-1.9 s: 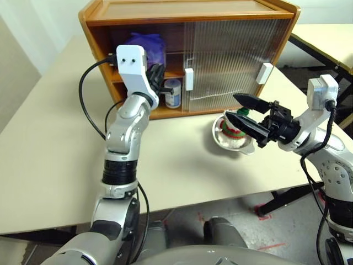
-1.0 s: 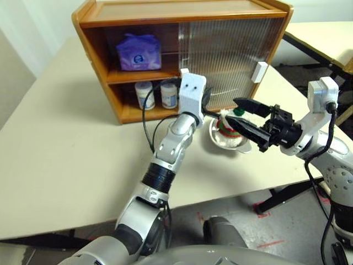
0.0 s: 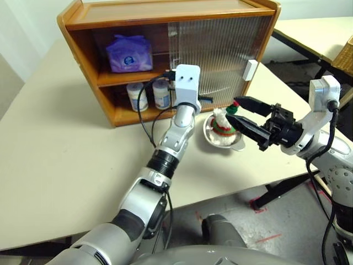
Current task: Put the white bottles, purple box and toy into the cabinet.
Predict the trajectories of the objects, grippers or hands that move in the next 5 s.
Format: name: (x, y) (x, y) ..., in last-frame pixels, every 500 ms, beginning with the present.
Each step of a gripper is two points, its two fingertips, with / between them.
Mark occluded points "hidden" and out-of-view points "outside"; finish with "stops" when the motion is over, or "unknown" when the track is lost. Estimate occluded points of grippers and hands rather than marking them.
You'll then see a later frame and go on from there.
ribbed glass sliding door: (213, 65) (214, 65) (214, 65) (213, 65) (200, 67) (187, 67) (173, 69) (159, 70) (152, 71) stops
ribbed glass sliding door with white streak: (217, 65) (218, 65) (219, 65) (220, 65) (223, 65) (225, 65) (229, 66) (233, 66) stops
white plush toy with green hat: (224, 126) (224, 126) (225, 126) (226, 126) (228, 126) (229, 127) (233, 127) stops
steel bowl with handles: (223, 130) (224, 131) (224, 131) (226, 131) (227, 131) (229, 132) (232, 132) stops
left gripper: (186, 75)/(190, 76) (184, 76)/(188, 77) (182, 78)/(186, 79) (179, 77)/(182, 78) (167, 77)/(171, 77) (154, 78)/(158, 78) (140, 78)/(143, 79) (127, 79)/(130, 79) (122, 80)/(125, 80) (146, 78)/(151, 79) (178, 77)/(188, 84)
right gripper: (226, 115)/(234, 98) (225, 115)/(233, 97) (225, 114)/(232, 96) (225, 114)/(232, 96) (224, 113)/(231, 96) (223, 111)/(230, 95) (221, 112)/(227, 95) (218, 113)/(223, 96) (217, 112)/(222, 96) (217, 111)/(222, 95) (228, 104)/(232, 91)

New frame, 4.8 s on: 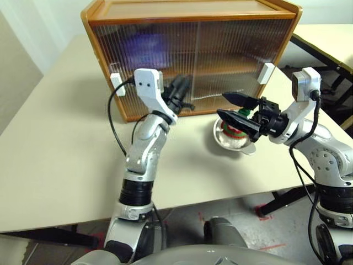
ribbed glass sliding door with white streak: (233, 66) (232, 66) (231, 66) (229, 66) (224, 66) (219, 66) (197, 67) (173, 69) (161, 69) (158, 70) (158, 70)
left gripper: (181, 76)/(190, 77) (174, 80)/(185, 93) (171, 84)/(183, 102) (171, 86)/(183, 105) (168, 86)/(182, 104) (166, 86)/(181, 104) (165, 87)/(181, 105) (164, 88)/(180, 105) (164, 87)/(180, 104) (169, 86)/(185, 104) (172, 86)/(188, 105)
right gripper: (217, 110)/(222, 94) (244, 95)/(248, 88) (265, 83)/(268, 81) (272, 77)/(274, 76) (265, 76)/(267, 74) (258, 75)/(260, 73) (236, 76)/(238, 74) (214, 77)/(216, 75) (204, 77)/(206, 75) (217, 74)/(225, 69) (229, 88)/(246, 78)

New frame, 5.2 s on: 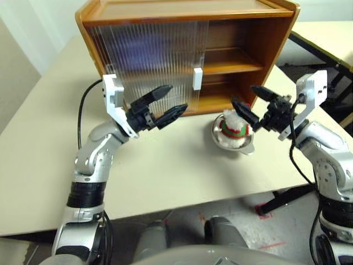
white plush toy with green hat: (234, 128) (234, 128) (235, 128) (236, 128) (234, 126) (232, 126) (234, 105) (248, 63) (249, 53) (243, 48) (237, 47)
left gripper: (173, 86)/(188, 104) (172, 86)/(187, 104) (170, 85)/(185, 103) (168, 85)/(184, 103) (168, 83)/(184, 101) (168, 83)/(185, 101) (170, 84)/(187, 102) (173, 82)/(189, 101) (172, 83)/(188, 101) (168, 83)/(186, 101) (164, 85)/(183, 102)
right gripper: (231, 99)/(251, 87) (235, 126)/(253, 114) (231, 133)/(250, 122) (228, 131)/(247, 123) (226, 126)/(243, 119) (236, 123)/(239, 121) (240, 101)/(244, 99) (257, 57)/(262, 55) (257, 46)/(262, 44) (250, 40)/(255, 39) (243, 38)/(248, 37)

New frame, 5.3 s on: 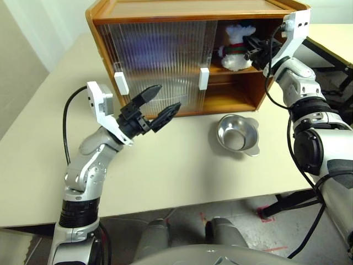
white plush toy with green hat: (236, 46) (235, 45) (235, 46) (236, 47) (231, 48) (226, 48) stops
steel bowl with handles: (238, 134) (240, 135) (242, 136) (242, 136) (238, 135) (234, 133) (234, 133) (234, 133) (233, 132) (232, 130) (233, 128)
left gripper: (162, 86)/(180, 103) (161, 86)/(180, 102) (162, 86)/(180, 102) (168, 86)/(186, 103) (169, 86)/(187, 104) (171, 87)/(187, 105) (171, 87)/(187, 105) (169, 86)/(186, 104) (168, 86)/(184, 103) stops
right gripper: (243, 38)/(248, 36) (241, 42)/(251, 37) (235, 48)/(259, 40) (242, 47)/(265, 38) (256, 85)/(271, 73) (271, 122)/(276, 109) (259, 148)/(261, 134) (248, 157)/(252, 142) (245, 153)/(248, 141) (244, 145)/(246, 139) (246, 139)/(247, 136)

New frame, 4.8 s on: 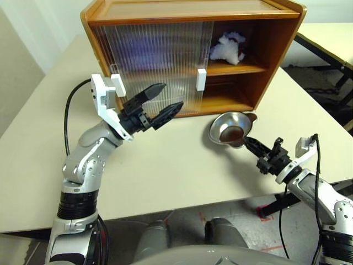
ribbed glass sliding door: (152, 71) (151, 71) (150, 71) (150, 71) (151, 71) (156, 70) (164, 69) (167, 69) (169, 69) (165, 69) (155, 71)
ribbed glass sliding door with white streak: (162, 71) (162, 71) (161, 70) (161, 70) (162, 70) (166, 69) (174, 69) (177, 69) (178, 69) (175, 69) (166, 70)
white plush toy with green hat: (228, 48) (227, 48) (226, 48) (227, 47) (228, 47) (233, 48) (241, 49) (244, 49) (247, 49) (243, 49) (232, 48)
steel bowl with handles: (231, 129) (237, 126) (235, 112) (232, 101) (233, 96) (233, 92) (232, 88) (231, 90) (232, 91) (229, 90) (220, 89)
left gripper: (166, 84)/(183, 102) (166, 85)/(184, 103) (167, 85)/(185, 103) (166, 84)/(183, 103) (162, 83)/(180, 102) (158, 83)/(176, 101) (155, 83)/(174, 101) (153, 82)/(173, 100) (154, 81)/(174, 99) (161, 81)/(180, 100) (167, 81)/(185, 99)
right gripper: (244, 140)/(245, 137) (248, 137)/(249, 134) (245, 123)/(247, 120) (240, 112)/(242, 108) (239, 105)/(241, 102) (237, 101)/(239, 97) (234, 95)/(237, 92) (233, 97)/(237, 92) (237, 98)/(242, 92) (248, 99)/(251, 93) (233, 108)/(234, 104)

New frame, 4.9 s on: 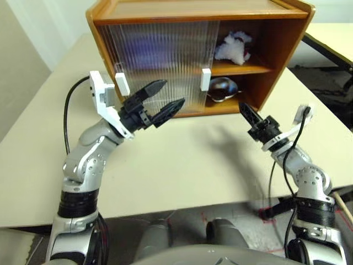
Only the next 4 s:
ribbed glass sliding door with white streak: (167, 70) (164, 71) (173, 70) (188, 69) (211, 69) (229, 68) (239, 67) stops
left gripper: (167, 81)/(185, 99) (167, 81)/(184, 99) (164, 81)/(183, 98) (164, 80)/(183, 97) (164, 80)/(183, 97) (164, 80)/(183, 97) (165, 81)/(184, 98) (164, 85)/(182, 102) (158, 91)/(176, 106)
right gripper: (240, 107)/(240, 103) (209, 108)/(210, 106) (194, 88)/(196, 87) (214, 78)/(217, 77) (236, 75)/(239, 74) (252, 76)/(255, 74) (260, 78)/(266, 76) (250, 91)/(269, 85) (240, 108)/(264, 101)

